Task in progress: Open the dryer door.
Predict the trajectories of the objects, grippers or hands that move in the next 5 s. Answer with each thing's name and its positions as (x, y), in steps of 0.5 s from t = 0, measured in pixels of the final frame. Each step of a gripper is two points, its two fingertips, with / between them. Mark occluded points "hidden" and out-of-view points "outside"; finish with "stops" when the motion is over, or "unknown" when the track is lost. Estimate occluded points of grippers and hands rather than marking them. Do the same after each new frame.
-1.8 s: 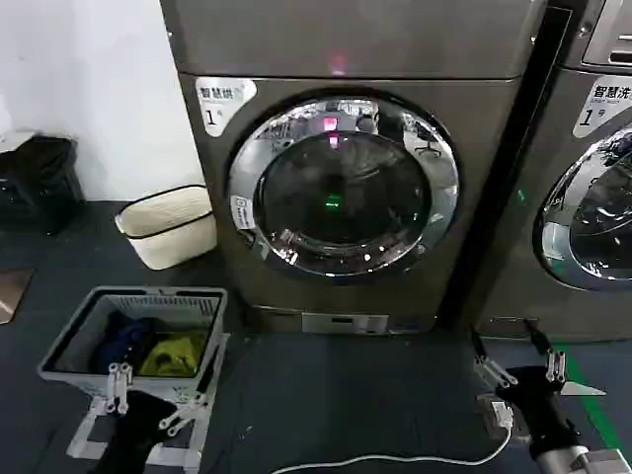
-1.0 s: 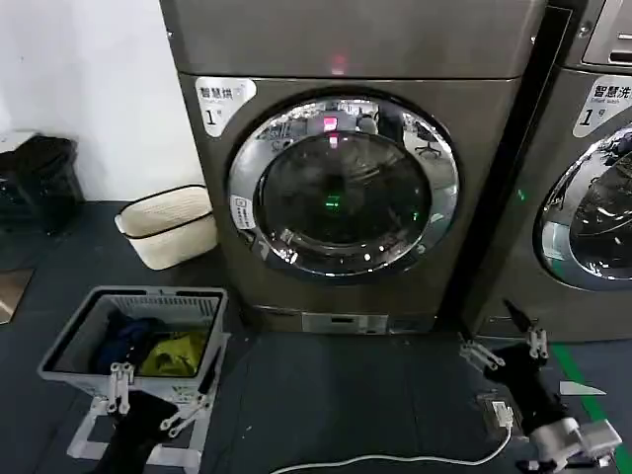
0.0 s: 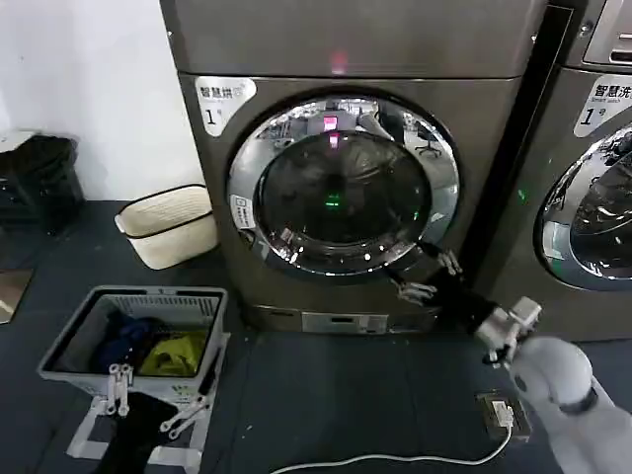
round chrome and glass dryer door: (343, 188) (343, 188) (343, 188) (343, 188) (343, 188) (343, 188) (343, 188) (343, 188) (341, 193) (340, 198) (341, 212)
left gripper: (133, 346)/(217, 355) (135, 347)/(219, 356) (136, 348)/(220, 357) (135, 348)/(219, 357) (132, 349)/(217, 358) (132, 349)/(217, 359) (131, 350)/(216, 360) (130, 351)/(215, 361) (126, 345)/(209, 358) (121, 339)/(203, 354) (127, 302)/(192, 324)
right gripper: (381, 267)/(418, 243) (346, 253)/(382, 228) (310, 240)/(347, 212) (279, 236)/(315, 207) (265, 230)/(297, 205) (253, 230)/(283, 204) (242, 230)/(270, 203) (230, 230)/(256, 202) (226, 246)/(254, 214) (222, 261)/(251, 225) (234, 287)/(263, 242)

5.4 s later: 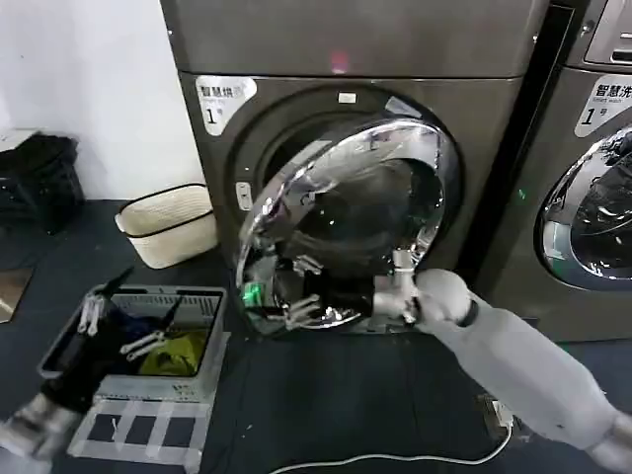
round chrome and glass dryer door: (343, 225) (360, 246) (378, 259) (395, 273) (471, 293) (531, 290) (558, 278) (571, 270) stops
left gripper: (133, 267)/(183, 295) (172, 234)/(210, 272) (258, 245)/(287, 296) (345, 256)/(363, 320) (411, 254)/(431, 317) (471, 253)/(495, 311) (500, 246)/(527, 298) (519, 247)/(547, 294) (441, 269)/(471, 308) (283, 293)/(316, 317) (203, 309)/(219, 328)
right gripper: (247, 309)/(275, 257) (292, 345)/(309, 277) outside outside outside outside outside outside outside outside outside

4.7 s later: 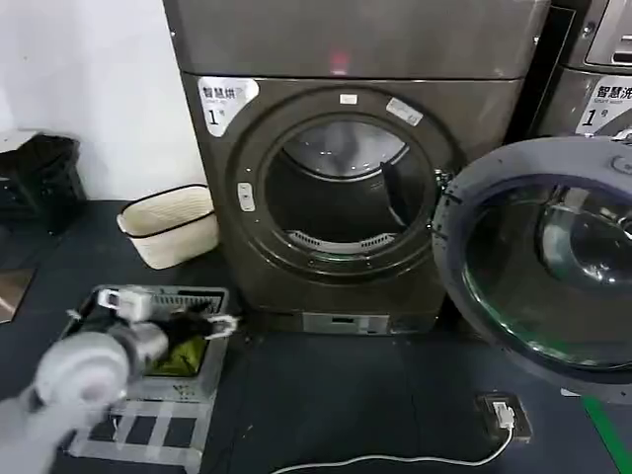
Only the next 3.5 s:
left gripper: (219, 303)/(256, 321) (191, 313)/(194, 334) (164, 323)/(133, 346) (158, 325)/(120, 349) (155, 321)/(117, 345) (160, 318)/(121, 342) (165, 316)/(126, 340) (166, 316)/(127, 340)

